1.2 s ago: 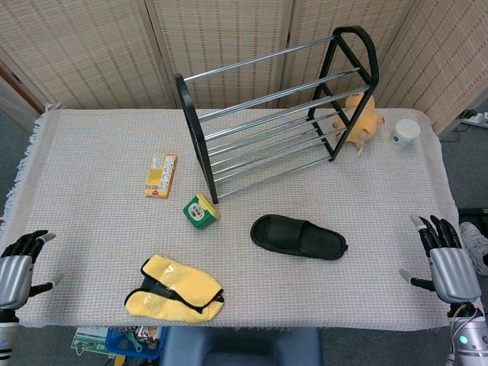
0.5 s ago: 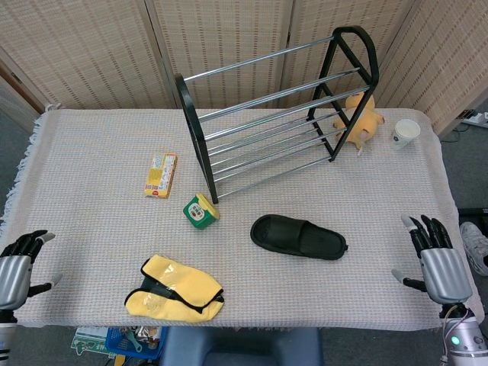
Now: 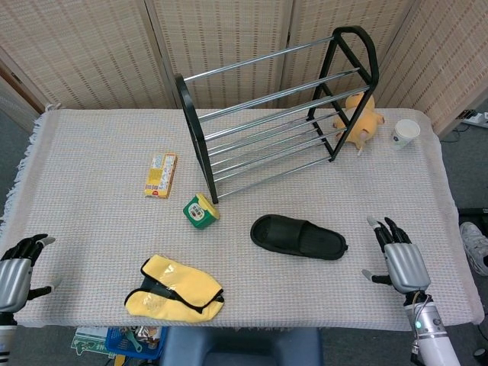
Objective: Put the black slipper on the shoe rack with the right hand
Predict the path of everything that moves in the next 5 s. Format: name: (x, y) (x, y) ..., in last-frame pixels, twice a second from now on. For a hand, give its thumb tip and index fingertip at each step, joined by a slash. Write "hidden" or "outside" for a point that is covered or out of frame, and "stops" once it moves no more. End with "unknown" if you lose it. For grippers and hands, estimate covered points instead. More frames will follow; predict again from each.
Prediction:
black slipper: (298, 237) (298, 237) (298, 237) (297, 237) (295, 233) (297, 215) (294, 196) (282, 177) (269, 165) (262, 158) (263, 160)
right hand: (363, 271)/(368, 217) (340, 265)/(339, 216) (325, 262)/(321, 213) (317, 258)/(313, 216) (313, 254)/(309, 217) (317, 240)/(316, 200) (314, 223)/(314, 183) (300, 205)/(305, 168) (285, 191)/(292, 157) (276, 184)/(287, 152) (276, 184)/(286, 152)

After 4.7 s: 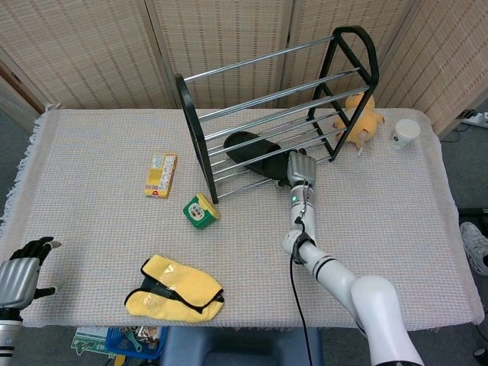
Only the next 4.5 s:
black slipper: (260, 156) (264, 161) (265, 163) (265, 164) (265, 165) (264, 166) stops
left hand: (63, 284)/(61, 244) (64, 285)/(63, 246) (66, 286)/(64, 247) (66, 287)/(64, 248) (67, 290)/(65, 250) (66, 294)/(65, 254) (64, 295)/(63, 255) (63, 295)/(63, 255) (66, 287)/(64, 249) (69, 274)/(63, 237)
right hand: (274, 181)/(287, 151) (276, 185)/(286, 152) (279, 186)/(288, 152) (281, 190)/(288, 153) (282, 194)/(288, 154) (275, 197)/(284, 155) (266, 201)/(275, 156) (263, 201)/(271, 156) (291, 207)/(294, 156) (345, 232)/(346, 180)

